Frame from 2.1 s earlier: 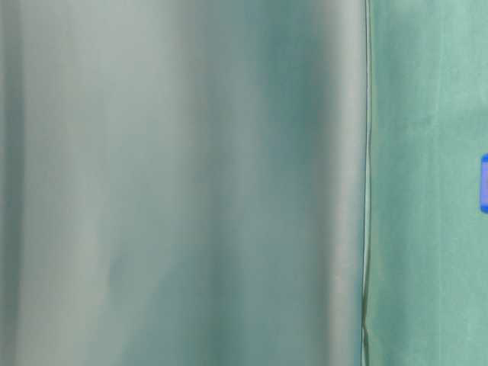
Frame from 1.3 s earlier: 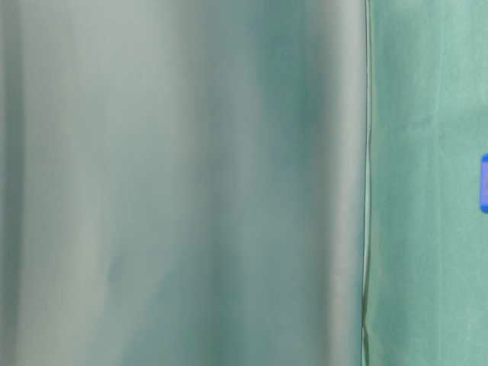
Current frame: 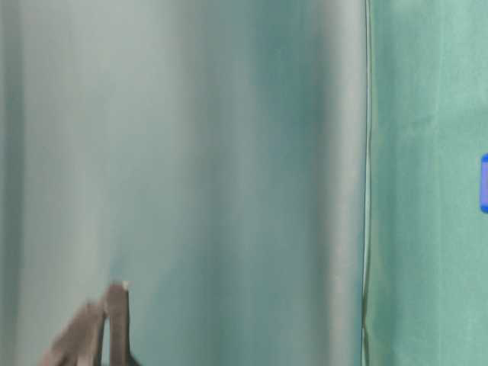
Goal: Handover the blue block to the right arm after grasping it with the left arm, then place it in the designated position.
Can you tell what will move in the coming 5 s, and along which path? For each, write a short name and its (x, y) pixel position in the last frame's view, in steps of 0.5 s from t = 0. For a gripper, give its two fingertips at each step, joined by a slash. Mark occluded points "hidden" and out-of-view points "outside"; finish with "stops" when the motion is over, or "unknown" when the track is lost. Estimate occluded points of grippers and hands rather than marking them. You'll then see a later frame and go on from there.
robot's left gripper: (113, 298)/(81, 324) (118, 203)/(90, 200) (149, 202)/(128, 199) (196, 202)/(188, 201) (196, 199)/(188, 198) (196, 200)/(188, 198) (197, 200)/(189, 198) (204, 199)/(199, 197) (312, 188)/(340, 185) (423, 180)/(484, 174) (484, 177)/outside

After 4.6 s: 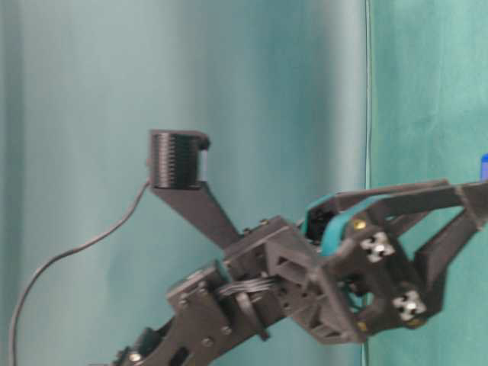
blue block: (485, 183) (485, 183) (485, 183) (486, 184) (473, 188) (390, 186) (244, 178) (161, 178) (156, 179) (156, 179) (151, 177)
robot's left gripper: (432, 179)/outside outside outside outside outside (387, 187)/(408, 186) (249, 170)/(253, 166) (164, 179)/(157, 177) (164, 180)/(158, 177) (165, 180)/(158, 177) (159, 180)/(152, 178)

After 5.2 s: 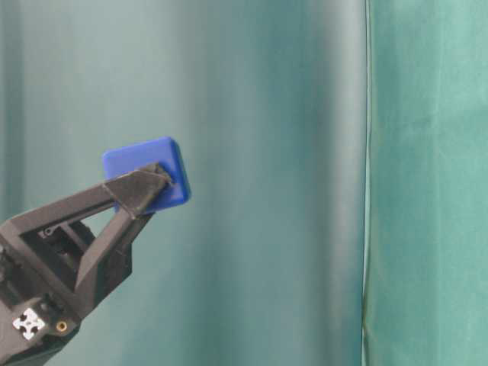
blue block: (147, 176) (84, 219) (85, 231) (86, 240) stops
robot's left gripper: (154, 178)/(146, 175) (99, 217)/(84, 219) (98, 237)/(82, 242) stops
robot's right gripper: outside outside outside outside outside outside outside outside outside outside (121, 73)/(14, 106)

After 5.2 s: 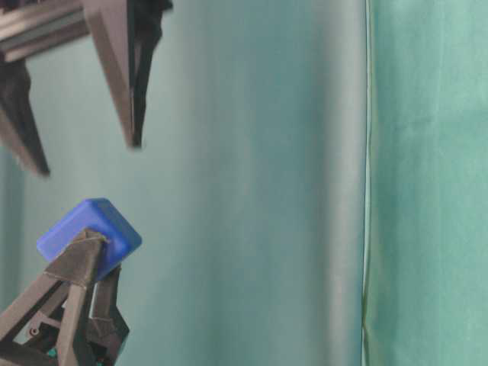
blue block: (89, 241) (91, 244) (82, 245) (73, 246) (71, 246) (68, 247) (64, 248) (64, 200) (63, 156) (78, 141) (103, 129)
robot's left gripper: (101, 238)/(85, 242) (105, 240)/(89, 244) (104, 241)/(88, 245) (102, 243)/(85, 247) (107, 244)/(92, 249) (108, 244)/(92, 249) (120, 241)/(85, 251) (114, 248)/(76, 259) (112, 256)/(74, 270) (115, 256)/(77, 270) (116, 257)/(79, 271)
robot's right gripper: (116, 122)/(8, 154) (105, 213)/outside (104, 237)/outside (84, 241)/(13, 257) (83, 241)/(15, 257) (83, 241)/(15, 257) (82, 242)/(14, 257) (85, 206)/(17, 222) (77, 141)/(11, 159) (49, 135)/(46, 150) (73, 130)/(89, 140)

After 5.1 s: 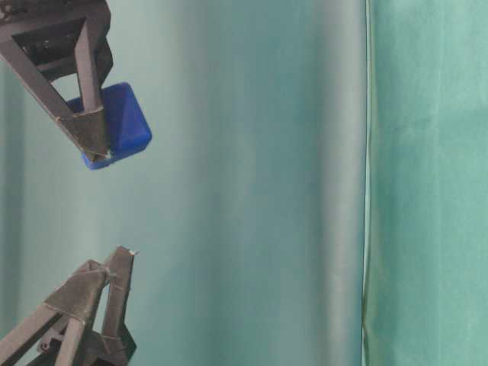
blue block: (109, 126) (110, 126) (109, 126) (109, 125) (112, 124) (119, 120) (138, 107) (166, 89) (253, 100) (381, 138) (440, 177)
robot's right gripper: (75, 130)/(91, 140) (76, 130)/(91, 140) (75, 130)/(91, 140) (74, 130)/(90, 140) (75, 129)/(91, 139) (74, 130)/(90, 139) (133, 109)/(143, 115) (154, 96)/(162, 102) (208, 117)/(211, 122) (372, 173)/(354, 173) (461, 232)/(432, 224)

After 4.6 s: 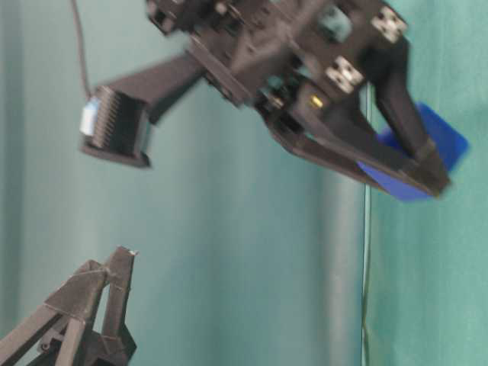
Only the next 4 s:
blue block: (413, 153) (449, 185) (483, 214) (486, 217) (486, 217) (485, 199) (483, 178) (483, 172) (483, 172)
robot's right gripper: (405, 194)/(383, 190) (467, 236)/(438, 227) outside/(475, 255) outside/(486, 263) outside/(486, 264) outside/(453, 258) (456, 276)/(412, 254) (302, 235)/(287, 215) (151, 178)/(166, 166)

